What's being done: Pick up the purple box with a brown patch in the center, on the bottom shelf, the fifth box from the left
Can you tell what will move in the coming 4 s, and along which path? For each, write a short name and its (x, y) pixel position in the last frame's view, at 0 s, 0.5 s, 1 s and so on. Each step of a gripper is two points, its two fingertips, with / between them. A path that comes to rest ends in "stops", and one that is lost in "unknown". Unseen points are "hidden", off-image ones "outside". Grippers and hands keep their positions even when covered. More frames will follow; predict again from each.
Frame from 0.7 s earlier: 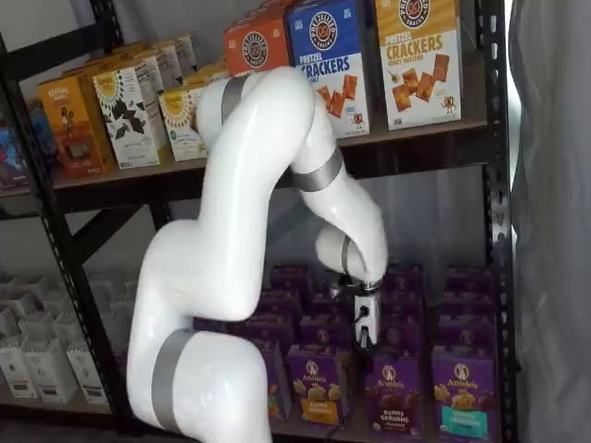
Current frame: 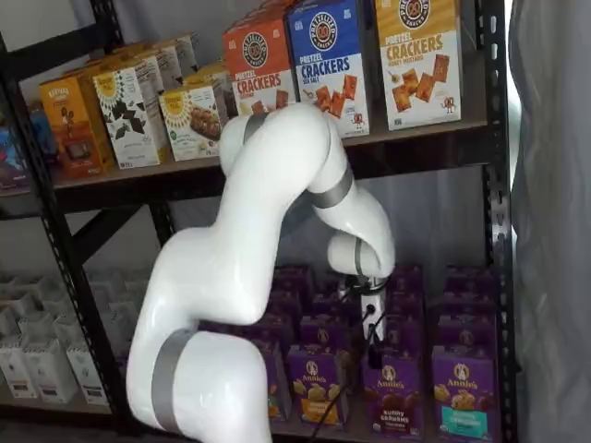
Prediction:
purple chocolate Bunny Grahams box: (393, 394) (393, 394) (393, 394) (394, 394) (394, 394) (394, 396) (390, 399) (380, 403) (367, 405)
gripper: (376, 363)/(380, 335) (384, 372)/(387, 344) (387, 380)/(390, 351) (387, 381)/(389, 358) (386, 380)/(388, 361) (385, 380)/(387, 367) (385, 381)/(386, 371) (374, 383)/(375, 373) (361, 383)/(363, 373)

